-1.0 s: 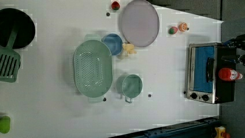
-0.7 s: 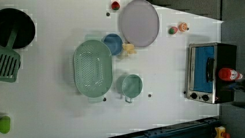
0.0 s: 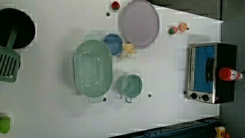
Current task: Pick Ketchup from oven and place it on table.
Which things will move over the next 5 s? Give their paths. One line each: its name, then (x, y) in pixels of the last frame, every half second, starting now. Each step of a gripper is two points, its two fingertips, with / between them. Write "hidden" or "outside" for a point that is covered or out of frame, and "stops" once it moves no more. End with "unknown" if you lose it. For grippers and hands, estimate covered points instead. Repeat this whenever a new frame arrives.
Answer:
red ketchup bottle: (230, 74) (230, 74) (230, 74) (231, 74) (233, 73) (238, 70) (222, 63) (183, 73) (168, 72) (163, 71) (161, 67)
black two-finger gripper: (242, 72)/(244, 88) (242, 67)/(242, 84) outside outside (235, 68)/(236, 80) (242, 64)/(243, 77) (221, 58)/(224, 72) (180, 67)/(185, 79) (166, 66)/(170, 77) (161, 66)/(165, 77) (168, 58)/(173, 75)

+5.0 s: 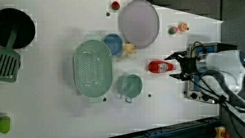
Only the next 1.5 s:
black two-finger gripper: (164, 59)/(170, 75) (212, 47)/(211, 69) (225, 48)/(227, 71) (225, 53)/(231, 75)

